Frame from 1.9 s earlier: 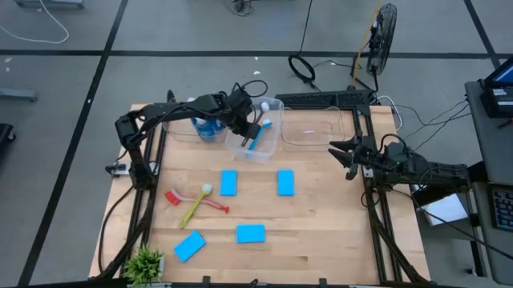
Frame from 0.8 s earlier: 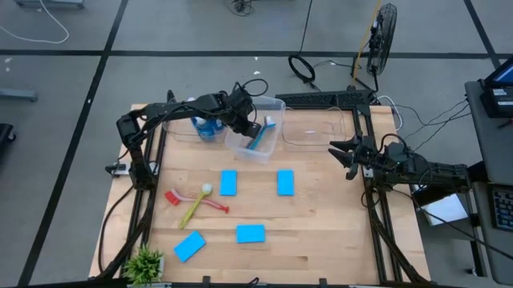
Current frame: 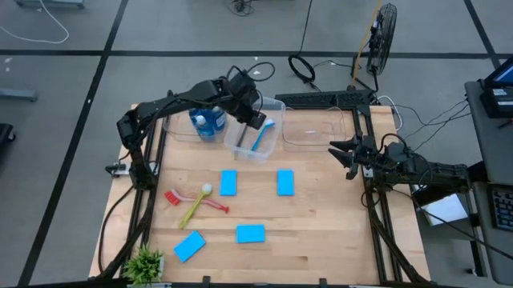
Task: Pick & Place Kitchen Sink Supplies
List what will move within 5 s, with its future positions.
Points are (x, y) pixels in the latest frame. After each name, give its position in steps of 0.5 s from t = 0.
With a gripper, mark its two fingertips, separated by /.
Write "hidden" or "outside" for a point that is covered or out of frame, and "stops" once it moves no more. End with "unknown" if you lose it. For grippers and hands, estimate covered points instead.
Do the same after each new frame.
robot's left gripper: (258, 123)/(261, 125) (241, 130)/(244, 132) (215, 149)/(218, 152) (203, 172)/(206, 174) (194, 194)/(198, 195) (190, 201)/(197, 204) (190, 205)/(199, 209) (188, 205)/(197, 209) (189, 208)/(195, 210) (190, 210)/(192, 211) (193, 207)/(195, 208)

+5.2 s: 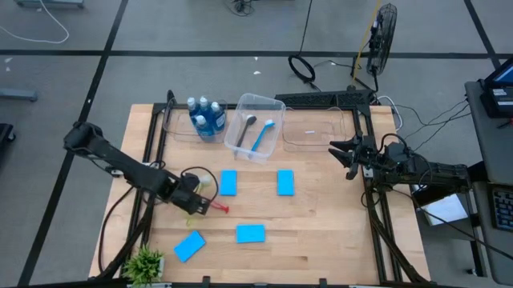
yellow-green dish brush: (198, 198) (207, 197) (215, 195) (217, 191) (231, 167) (239, 129) (252, 112) (260, 116) (260, 120) (259, 124) (258, 126)
robot's left gripper: (197, 204)/(199, 205) (225, 198)/(226, 200) (229, 203)/(227, 206) (225, 202)/(222, 205) (238, 175)/(238, 177) (239, 135)/(241, 137) (258, 112)/(260, 113) (260, 116)/(263, 118) (255, 123)/(257, 125) (256, 129)/(258, 131) (255, 130)/(257, 131)

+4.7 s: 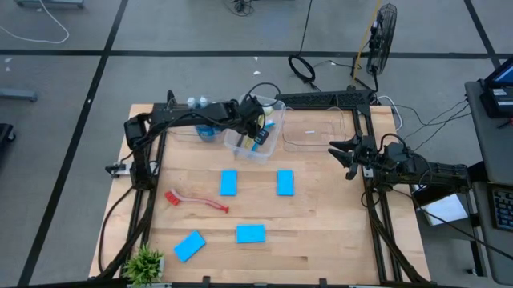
yellow-green dish brush: (258, 126) (257, 126) (258, 132) (258, 138) stops
robot's left gripper: (256, 129)/(258, 131) (255, 130)/(258, 131) (256, 127)/(261, 131) (259, 109)/(266, 116) (225, 128)/(233, 134) (209, 148)/(219, 153) (198, 173)/(207, 177) (195, 194)/(205, 197) (195, 206)/(206, 204) (203, 197)/(213, 194) (205, 197)/(215, 193)

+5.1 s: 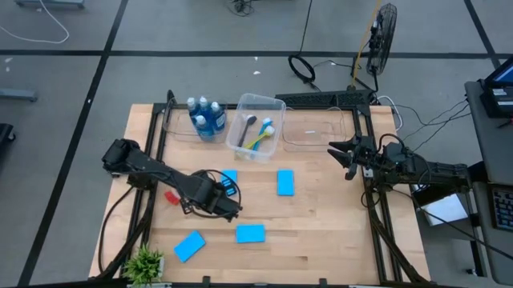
robot's left gripper: (205, 196)/(214, 192) (195, 195)/(205, 191) (181, 189)/(191, 185) (196, 195)/(205, 190) (196, 194)/(205, 190) (198, 194)/(207, 191) (200, 197)/(208, 191) (202, 200)/(210, 195) (197, 203)/(205, 197) (199, 205)/(206, 199) (202, 203)/(209, 197)

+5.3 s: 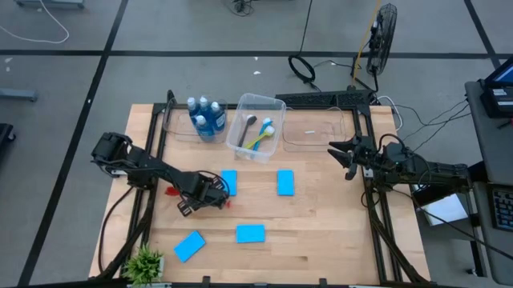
red and pink dish brush: (197, 195) (202, 190) (202, 190) (202, 189) (204, 185) (212, 181) (224, 174) (240, 160) (272, 142) (279, 149) (278, 163)
robot's left gripper: (200, 202)/(207, 197) (201, 198)/(203, 197) (200, 199)/(203, 197) (199, 196)/(202, 194) (201, 191)/(203, 190) (212, 187)/(214, 186) (227, 179)/(229, 178) (242, 166)/(244, 166) (273, 148)/(275, 148) (294, 159)/(294, 162) (286, 179)/(284, 183)
robot's right gripper: (328, 150)/(329, 144) (328, 150)/(329, 144) (328, 150)/(329, 144) (328, 150)/(329, 144) (328, 150)/(329, 144) (328, 150)/(329, 144) (327, 161)/(327, 154) (329, 163)/(328, 156) stops

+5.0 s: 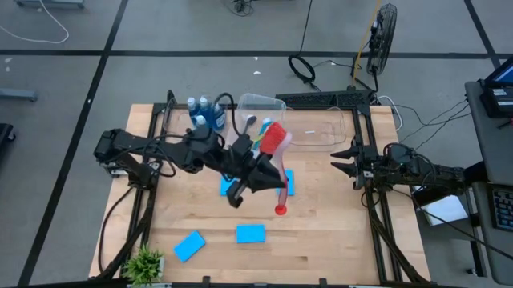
red and pink dish brush: (278, 163) (279, 140) (267, 109) (258, 95) (257, 100) (257, 109) (255, 114) (255, 116) (258, 121) (258, 125) (253, 127)
robot's left gripper: (286, 179)/(284, 183) (288, 148)/(289, 149) (270, 112)/(272, 112) (257, 99)/(259, 99) (260, 110)/(262, 110) (258, 117)/(260, 117) (254, 121)/(257, 121) (254, 121)/(257, 121) (254, 122)/(258, 121) (254, 122)/(258, 121) (267, 112)/(271, 111)

